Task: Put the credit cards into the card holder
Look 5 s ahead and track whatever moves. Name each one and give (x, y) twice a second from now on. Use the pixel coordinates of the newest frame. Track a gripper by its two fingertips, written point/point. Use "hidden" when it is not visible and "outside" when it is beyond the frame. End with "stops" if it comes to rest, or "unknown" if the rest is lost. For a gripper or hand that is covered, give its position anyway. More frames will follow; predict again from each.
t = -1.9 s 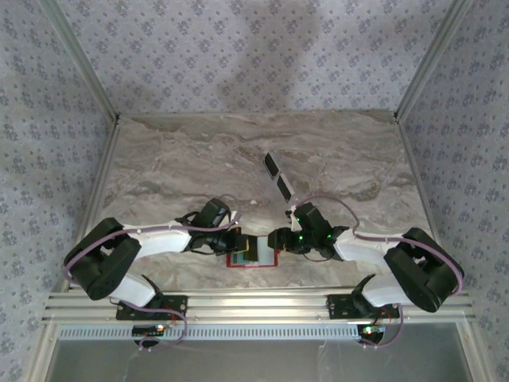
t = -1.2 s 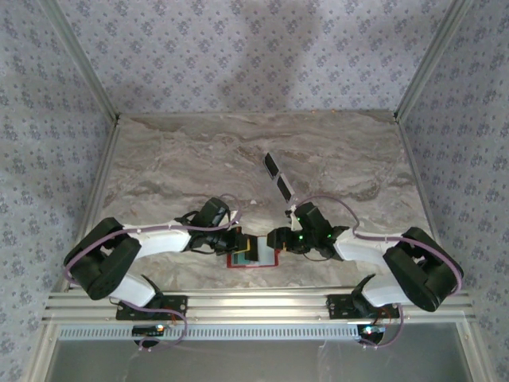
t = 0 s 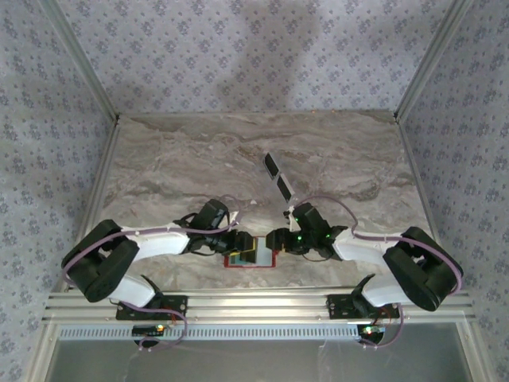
red card holder: (250, 251) (247, 253) (250, 255) (253, 256) (255, 257) (253, 256) (252, 255) (252, 255) (254, 255) (255, 256) (262, 256)
dark grey credit card: (247, 250) (246, 251) (250, 252) (254, 254) (257, 255) (255, 255) (254, 254) (255, 254) (259, 256) (261, 257) (268, 256)
robot's left gripper: (244, 250)/(254, 247) (242, 251)/(254, 248) (242, 253)/(256, 251) (243, 256)/(258, 254) (250, 258)/(265, 257) (224, 250)/(250, 245) (210, 254)/(232, 247) (210, 255)/(227, 251) (210, 256)/(226, 251) (211, 257)/(227, 252) (224, 254)/(237, 249)
robot's right gripper: (266, 243)/(277, 246) (266, 246)/(277, 248) (267, 246)/(277, 248) (269, 245)/(278, 247) (275, 243)/(284, 245) (267, 244)/(290, 243) (247, 243)/(273, 238) (247, 244)/(272, 238) (254, 243)/(272, 238) (246, 249)/(263, 241) (249, 246)/(270, 238)

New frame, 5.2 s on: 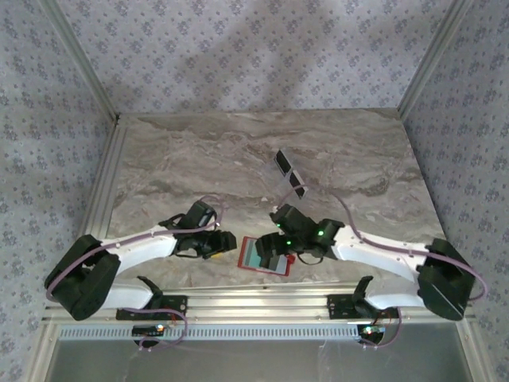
red card holder: (265, 256) (265, 256) (265, 256) (265, 256) (265, 256) (265, 256) (265, 255) (265, 255) (264, 256) (259, 256) (248, 258)
dark grey credit card: (270, 256) (270, 256) (270, 256) (270, 256) (270, 256) (270, 256) (270, 256) (268, 256) (268, 257) (270, 258) (260, 257)
robot's left gripper: (224, 254)/(236, 249) (218, 255)/(231, 249) (208, 245)/(222, 238) (208, 241)/(222, 235) (205, 237)/(221, 230) (205, 237)/(221, 231) (205, 238)/(221, 231) (209, 241)/(224, 235) (210, 241)/(226, 235) (211, 242)/(227, 237) (211, 250)/(227, 244)
robot's right gripper: (260, 247)/(282, 242) (293, 239)/(315, 242) (293, 252)/(313, 254) (272, 254)/(299, 253) (261, 256)/(290, 254) (263, 260)/(289, 257) (269, 260)/(286, 257) (264, 259)/(291, 254) (267, 259)/(289, 255) (267, 258)/(284, 255) (253, 256)/(270, 251)

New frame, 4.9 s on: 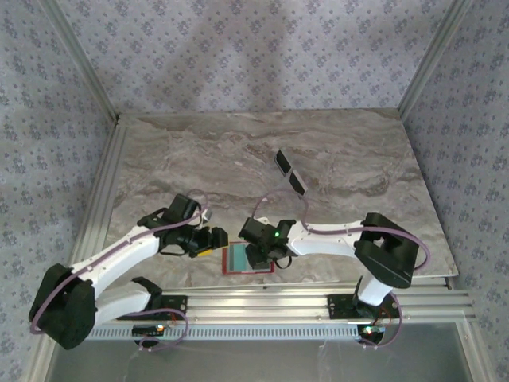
robot's left gripper: (212, 250)/(227, 244) (208, 256)/(222, 250) (214, 260)/(226, 254) (217, 260)/(230, 254) (217, 259)/(231, 253) (219, 257)/(232, 251) (224, 250)/(235, 244) (234, 251)/(245, 244) (242, 253)/(254, 248) (243, 253)/(256, 249) (249, 256)/(261, 252)
robot's right gripper: (254, 256)/(271, 251) (257, 253)/(277, 247) (263, 257)/(276, 253) (264, 257)/(279, 252) (265, 255)/(283, 249) (267, 254)/(272, 252) (260, 256)/(265, 254) (256, 256)/(263, 254) (263, 253)/(272, 251) (275, 254)/(284, 253) (279, 256)/(284, 256)

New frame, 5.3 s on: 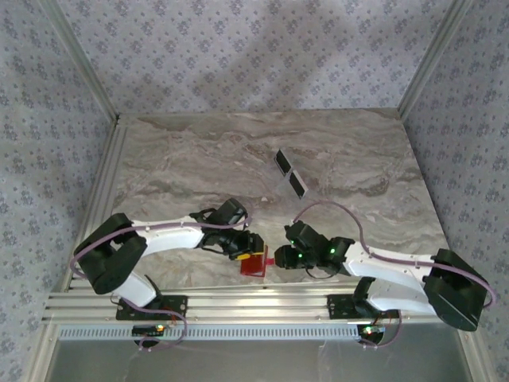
robot's left gripper: (250, 256)/(262, 252) (250, 256)/(267, 250) (247, 254)/(266, 248) (232, 253)/(242, 248) (235, 255)/(243, 252) (234, 257)/(242, 254) stops
robot's right gripper: (277, 258)/(283, 258) (277, 259)/(280, 259) (277, 258)/(277, 258) (267, 254)/(267, 254) (256, 254)/(259, 253) (255, 252)/(256, 252) (249, 251)/(257, 249) (254, 254)/(259, 253) (257, 253)/(257, 253) (253, 254)/(253, 253) (252, 254)/(255, 253)

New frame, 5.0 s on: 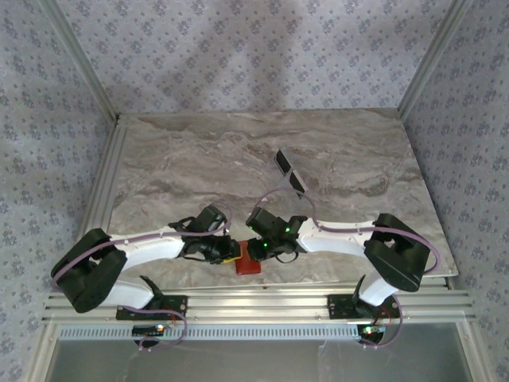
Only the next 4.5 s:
robot's left gripper: (235, 258)/(240, 256) (235, 258)/(240, 256) (235, 258)/(240, 256) (235, 258)/(240, 256) (235, 258)/(240, 256) (235, 258)/(240, 256) (230, 253)/(236, 250) (184, 191)/(199, 185) (156, 191)/(186, 189) (154, 191)/(182, 194)
robot's right gripper: (252, 254)/(255, 253) (251, 254)/(255, 253) (251, 253)/(251, 253) (251, 254)/(252, 254) (250, 256)/(250, 256) (249, 255)/(249, 255) (244, 254)/(250, 254) (263, 194)/(282, 190) (346, 183)/(376, 190) (343, 193)/(370, 195)

